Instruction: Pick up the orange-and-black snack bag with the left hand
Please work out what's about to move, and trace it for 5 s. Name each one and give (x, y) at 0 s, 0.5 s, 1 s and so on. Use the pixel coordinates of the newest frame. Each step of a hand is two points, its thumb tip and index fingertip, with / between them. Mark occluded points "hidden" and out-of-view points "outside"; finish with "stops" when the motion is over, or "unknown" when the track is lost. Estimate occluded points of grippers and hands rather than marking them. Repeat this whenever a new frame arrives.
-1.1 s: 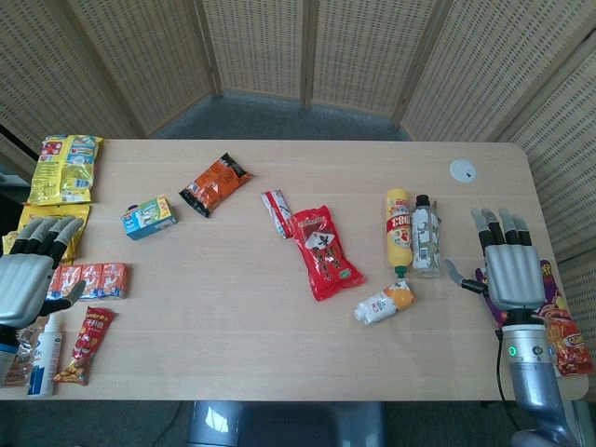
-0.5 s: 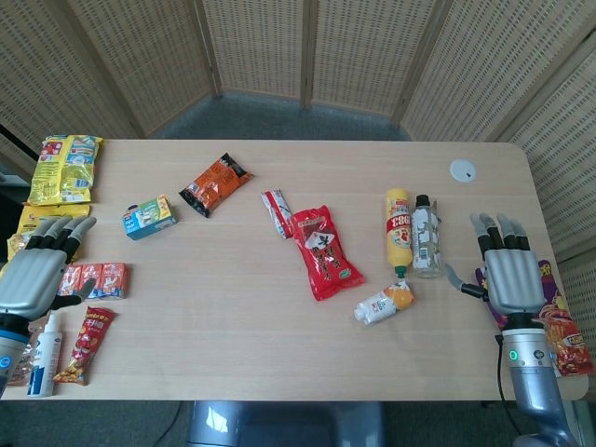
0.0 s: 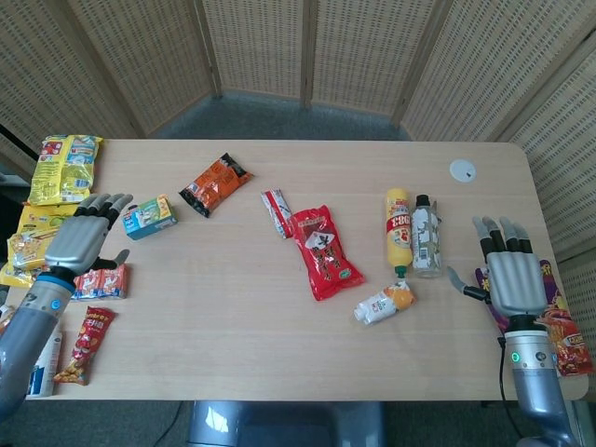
orange-and-black snack bag: (216, 185) (216, 185) (216, 185) (216, 185) (215, 184) (233, 198) (251, 231) (252, 231) (256, 230) (252, 237) (242, 257)
slim red-and-white packet: (278, 213) (278, 213) (278, 213) (278, 213) (278, 213) (280, 215) (288, 223) stops
left robot hand: (127, 251)/(130, 197) (180, 224)/(172, 184) (209, 212)/(199, 180) (220, 207)/(208, 178) (225, 215)/(213, 189) (239, 232)/(232, 205) (243, 271)/(245, 242) (223, 262)/(228, 224) (256, 258)/(262, 221) (258, 268)/(266, 231) (241, 287)/(251, 247)
right robot hand: (449, 268)/(475, 218) (457, 270)/(486, 222) (466, 269)/(497, 221) (478, 268)/(511, 223) (484, 269)/(520, 225) (479, 269)/(513, 222) (480, 269)/(515, 220) (481, 272)/(515, 223) (502, 276)/(540, 229) (505, 276)/(543, 229) (493, 274)/(529, 226)

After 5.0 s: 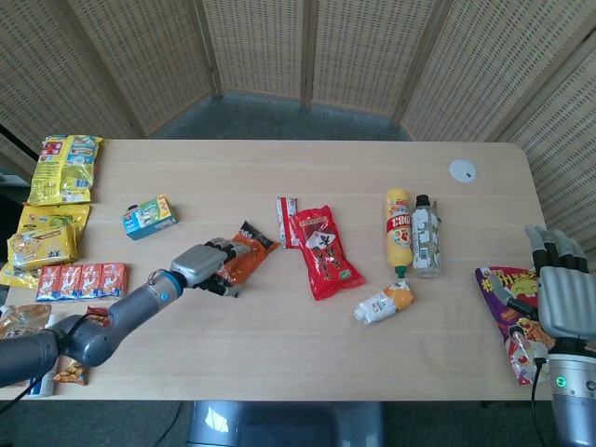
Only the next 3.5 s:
orange-and-black snack bag: (241, 258) (240, 258) (240, 258) (240, 257) (240, 253) (236, 242) (215, 203) (186, 187)
left robot hand: (240, 289)/(250, 248) (211, 273)/(221, 225) (229, 282)/(237, 233) (240, 281)/(250, 233) (236, 264)/(246, 232) (227, 240)/(242, 224) (196, 199)/(221, 182) (158, 184)/(191, 163)
right robot hand: (492, 274)/(528, 226) (492, 278)/(526, 229) (499, 282)/(535, 234) (503, 284)/(538, 237) (507, 284)/(542, 237) (500, 282)/(533, 236) (484, 281)/(515, 233) (474, 281)/(503, 232)

